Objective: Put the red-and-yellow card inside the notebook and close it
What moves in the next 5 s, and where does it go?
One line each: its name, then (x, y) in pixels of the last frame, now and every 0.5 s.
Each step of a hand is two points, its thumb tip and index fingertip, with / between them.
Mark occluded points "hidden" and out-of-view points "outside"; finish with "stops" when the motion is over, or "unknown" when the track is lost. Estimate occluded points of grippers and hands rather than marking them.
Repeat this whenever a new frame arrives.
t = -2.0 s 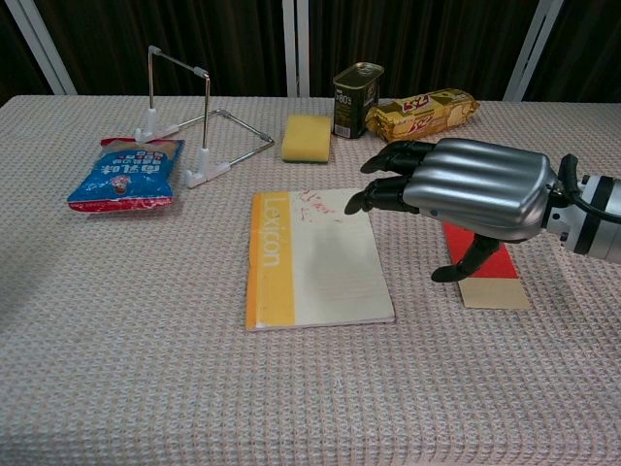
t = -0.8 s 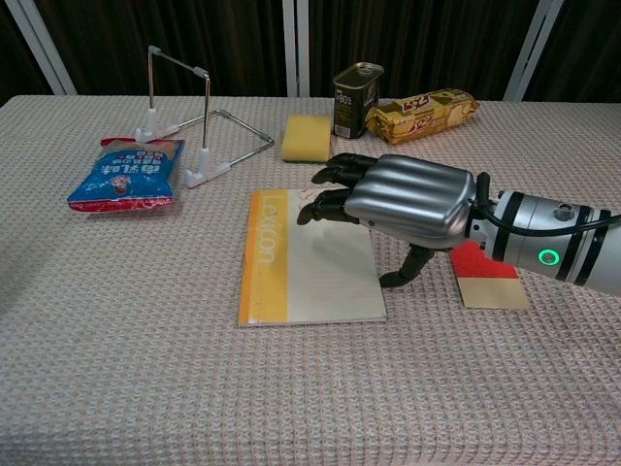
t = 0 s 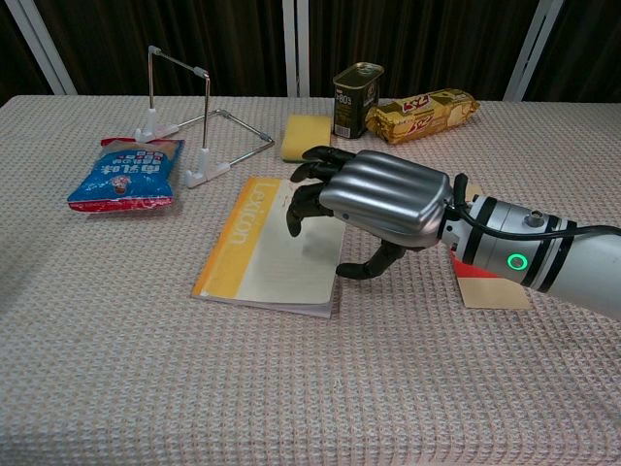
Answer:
yellow-and-white Lexicon notebook: (278, 245) (265, 244) (331, 249) (330, 249) (303, 242) (285, 237) (275, 240) (274, 246) stops
silver five-fingered robot hand: (338, 270)/(294, 234) (309, 261)/(304, 251) (393, 243)/(382, 235) (327, 212)/(318, 205) (252, 217)/(155, 159) (259, 209)/(132, 114) (374, 187)/(292, 132) (487, 232)/(410, 192) (516, 259)/(440, 228) (503, 262)/(432, 237) (502, 258)/(435, 233)

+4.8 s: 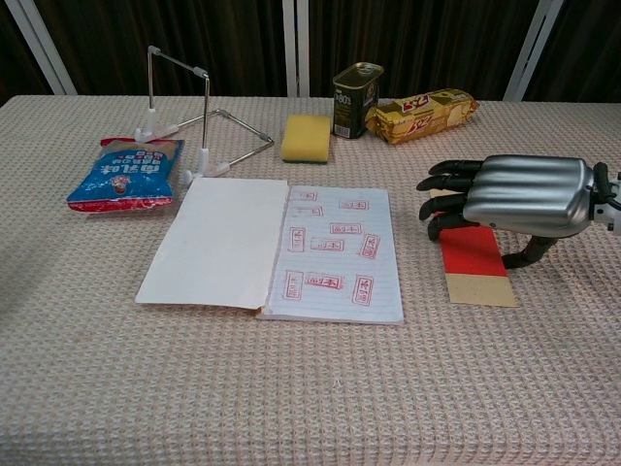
red-and-yellow card: (470, 243) (475, 235) (402, 244) (342, 252) (335, 255) (315, 248) (299, 244) (304, 249) stops
silver five-fingered robot hand: (502, 262)/(432, 239) (503, 251)/(440, 225) (424, 255)/(358, 228) (361, 258)/(290, 231) (360, 255)/(270, 222) (337, 237)/(226, 196) (321, 230)/(214, 191) (335, 225)/(238, 190) (340, 243)/(243, 177) (295, 282)/(204, 195) (216, 321)/(140, 233)

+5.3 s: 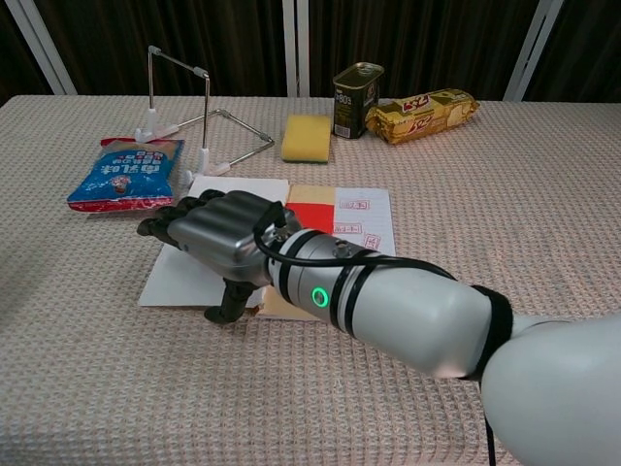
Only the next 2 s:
yellow-and-white Lexicon notebook: (275, 249) (276, 240) (288, 232) (322, 239) (327, 251)
silver five-fingered robot hand: (206, 314)/(139, 231) (194, 286)/(130, 210) (202, 254)/(134, 178) (254, 245)/(181, 166) (352, 264)/(284, 195)

